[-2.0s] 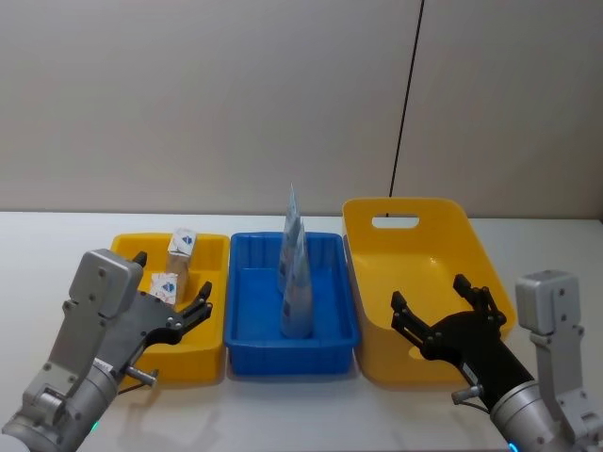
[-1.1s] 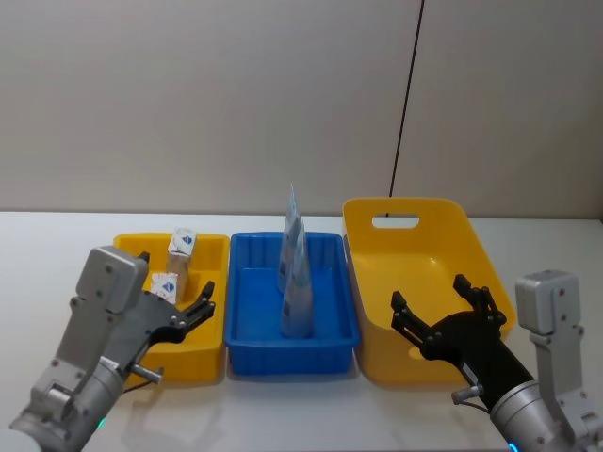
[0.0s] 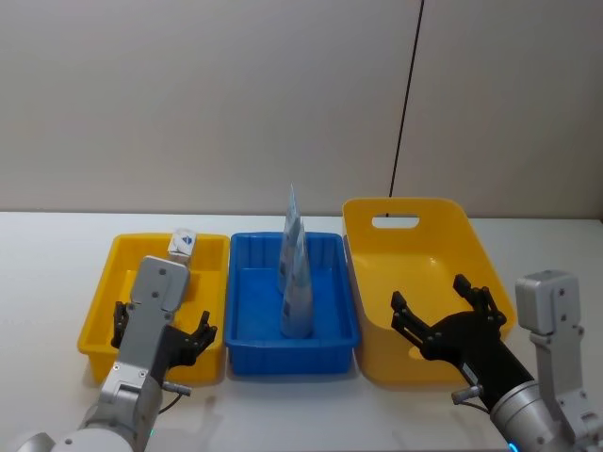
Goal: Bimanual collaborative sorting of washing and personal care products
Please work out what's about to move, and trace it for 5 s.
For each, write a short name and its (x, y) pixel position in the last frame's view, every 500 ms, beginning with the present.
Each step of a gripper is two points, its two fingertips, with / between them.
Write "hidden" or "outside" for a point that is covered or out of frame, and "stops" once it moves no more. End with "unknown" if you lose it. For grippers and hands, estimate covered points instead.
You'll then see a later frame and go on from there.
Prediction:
pink patterned tissue pack: (163, 308) (163, 308) (163, 308) (163, 308) (163, 308) (163, 308) (163, 308) (163, 308) (164, 308) (158, 295) (160, 263)
robot's left gripper: (140, 298)/(202, 317) (139, 296)/(200, 315) (140, 297)/(199, 315) (137, 297)/(195, 314) (138, 298)/(194, 314) (140, 297)/(196, 312) (138, 297)/(192, 311) (145, 299)/(187, 310) (151, 303)/(175, 309) (144, 292)/(168, 299) (141, 255)/(165, 265)

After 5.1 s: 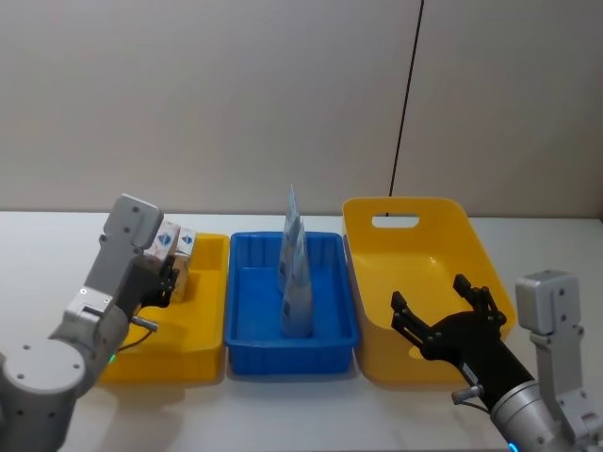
pink patterned tissue pack: (161, 255) (188, 258) (214, 261) (240, 270) (264, 308) (282, 341) (277, 353) (276, 358) stops
robot's left gripper: (144, 248)/(168, 259) (164, 233)/(187, 247) (194, 233)/(215, 252) (233, 252)/(250, 275) (270, 296)/(282, 323) (271, 323)/(281, 351) (268, 334)/(277, 362) (268, 338)/(275, 367) stops
robot's right gripper: (395, 295)/(456, 277) (395, 295)/(456, 277) (395, 295)/(456, 277) (395, 295)/(456, 277) (395, 295)/(456, 277) (395, 295)/(456, 277) (395, 295)/(456, 277) (395, 295)/(456, 277) (395, 295)/(456, 277) (382, 292)/(441, 267) (363, 292)/(414, 257)

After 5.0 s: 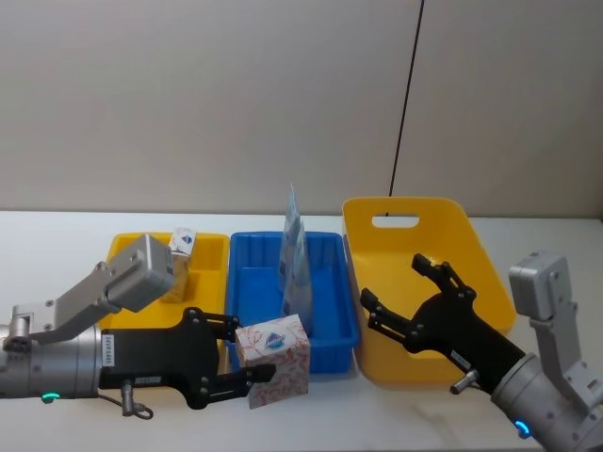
robot's right gripper: (363, 292)/(414, 257) (349, 306)/(388, 261) (346, 330)/(369, 276) (353, 356)/(359, 296) (349, 367)/(349, 305) (334, 377)/(331, 313) (321, 389)/(317, 323) (307, 389)/(303, 322) (294, 395)/(289, 328) (278, 397)/(274, 330) (265, 397)/(261, 348)

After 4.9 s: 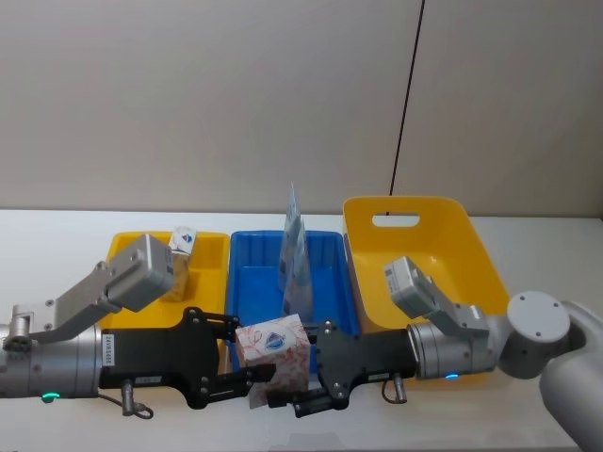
pink patterned tissue pack: (273, 360) (273, 361) (275, 358) (296, 352) (327, 338) (360, 312) (390, 281) (421, 257) (441, 233) (432, 215) (410, 203)
robot's left gripper: (266, 339)/(272, 369) (266, 339)/(272, 369) (264, 328)/(276, 382) (261, 321)/(276, 390) stops
robot's right gripper: (267, 398)/(263, 343) (262, 389)/(259, 362) (263, 387)/(260, 360) (278, 383)/(275, 356) (312, 367)/(311, 341) (344, 335)/(347, 311) (373, 305)/(381, 284) (404, 277)/(417, 260) (429, 252)/(445, 239) (420, 232)/(437, 220) (392, 220)/(409, 208)

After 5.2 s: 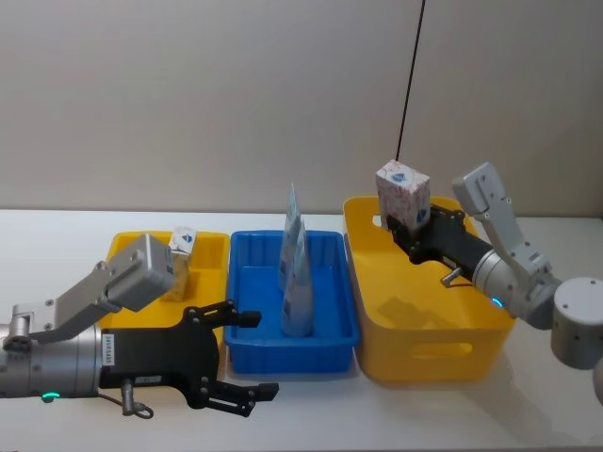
pink patterned tissue pack: (403, 199) (406, 205) (408, 210) (414, 210) (431, 259) (437, 299) (435, 304) stops
robot's right gripper: (391, 217)/(407, 205) (395, 221)/(411, 211) (398, 227)/(414, 217) (406, 227)/(422, 218) (402, 224)/(433, 208) (392, 213)/(436, 191) (369, 213)/(414, 187) (339, 243)/(386, 213) (315, 271)/(364, 238) (306, 284)/(356, 254) (299, 281)/(348, 253)

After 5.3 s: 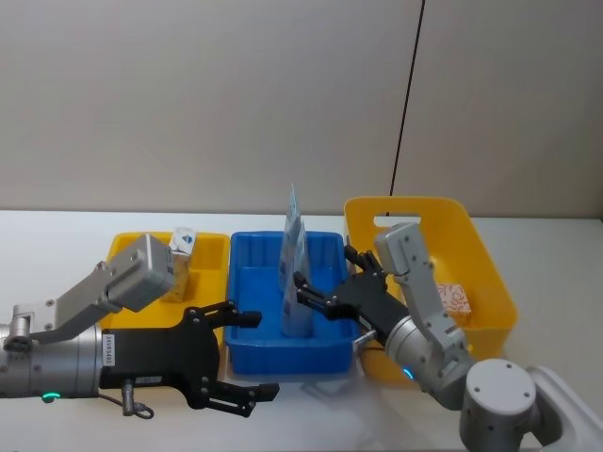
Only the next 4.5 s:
light blue refill pouch: (298, 287) (298, 287) (298, 287) (298, 287) (296, 286) (288, 282) (287, 275) (295, 242) (325, 199) (356, 181)
robot's right gripper: (296, 274)/(345, 247) (290, 267)/(338, 240) (280, 271)/(325, 244) (278, 270)/(319, 245) (286, 262)/(306, 250) (294, 256)/(296, 255) (295, 250)/(297, 250) (304, 216)/(306, 215) (343, 165)/(344, 164) (400, 158)/(402, 157)

